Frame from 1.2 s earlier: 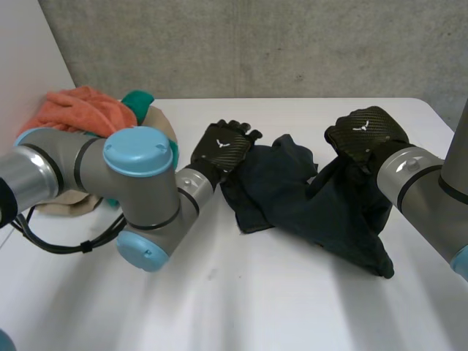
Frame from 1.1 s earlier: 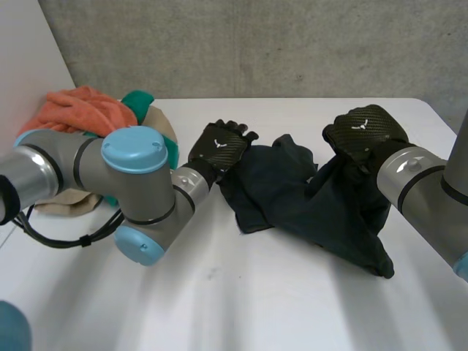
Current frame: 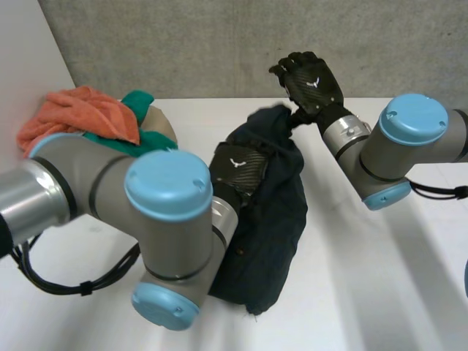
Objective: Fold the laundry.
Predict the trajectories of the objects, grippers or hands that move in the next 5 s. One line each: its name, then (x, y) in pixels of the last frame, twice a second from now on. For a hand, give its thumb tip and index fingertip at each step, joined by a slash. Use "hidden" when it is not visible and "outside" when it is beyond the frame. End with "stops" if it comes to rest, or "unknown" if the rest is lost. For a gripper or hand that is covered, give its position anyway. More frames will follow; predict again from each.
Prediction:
dark navy shorts: (247, 219) (238, 217) (240, 201) (245, 184) (245, 189) (230, 126) (234, 147) (237, 168) (236, 168) (241, 179) (254, 213)
left black robot hand: (259, 178)/(268, 160) (162, 201)/(186, 140) (171, 205)/(184, 183) (178, 215)/(196, 156) (150, 249)/(178, 197) (116, 79)/(123, 61) (144, 115)/(157, 87) (173, 151)/(192, 112) (179, 188)/(197, 155) (176, 219)/(192, 192) (168, 241)/(181, 217)
right black robot hand: (289, 125)/(270, 70) (320, 223)/(306, 171) (304, 196)/(295, 174) (322, 163)/(304, 101) (273, 287)/(257, 219) (324, 86)/(314, 66) (319, 132)/(307, 96) (315, 178)/(300, 127) (307, 201)/(292, 165) (311, 219)/(297, 197) (334, 237)/(322, 217)

